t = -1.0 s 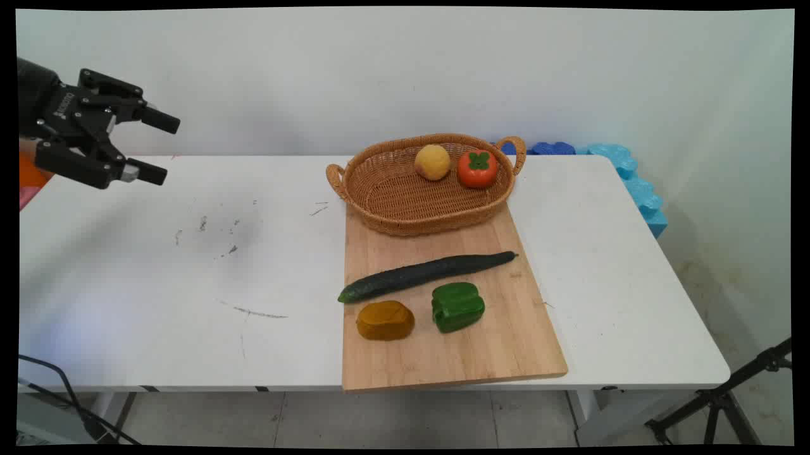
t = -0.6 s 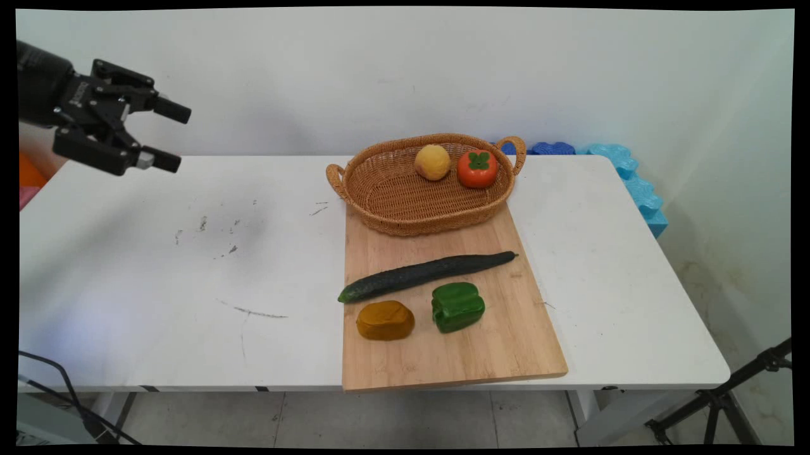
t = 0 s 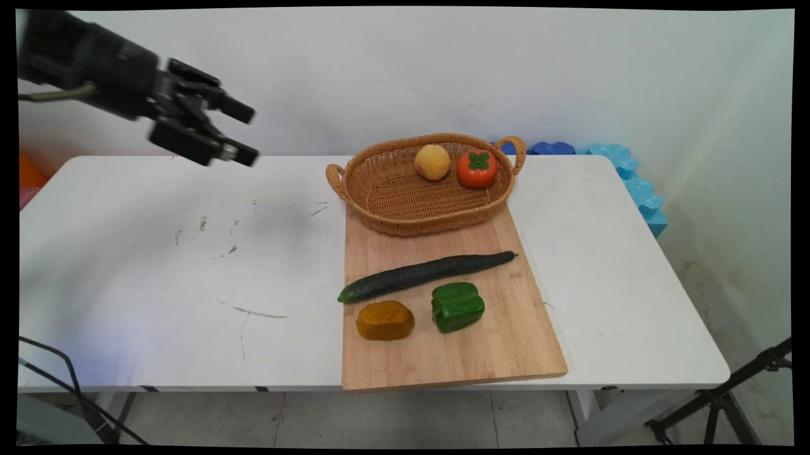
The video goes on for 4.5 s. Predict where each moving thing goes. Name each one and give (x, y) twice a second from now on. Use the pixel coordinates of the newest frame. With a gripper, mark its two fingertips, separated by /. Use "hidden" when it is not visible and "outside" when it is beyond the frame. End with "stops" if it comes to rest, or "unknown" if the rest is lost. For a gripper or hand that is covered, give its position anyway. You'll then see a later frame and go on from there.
dark green cucumber: (425, 272) (425, 272) (425, 272) (425, 271) (425, 271) (427, 268) (432, 243) (430, 208) (416, 181) (408, 163)
black robot gripper: (252, 116)/(256, 159) (325, 161)/(338, 201) (383, 222)/(391, 244) (394, 238)/(401, 258) (404, 254)/(410, 272) (412, 261)/(417, 279) (415, 237)/(421, 253) (415, 202)/(421, 217) (407, 173)/(412, 187) (401, 154)/(406, 168)

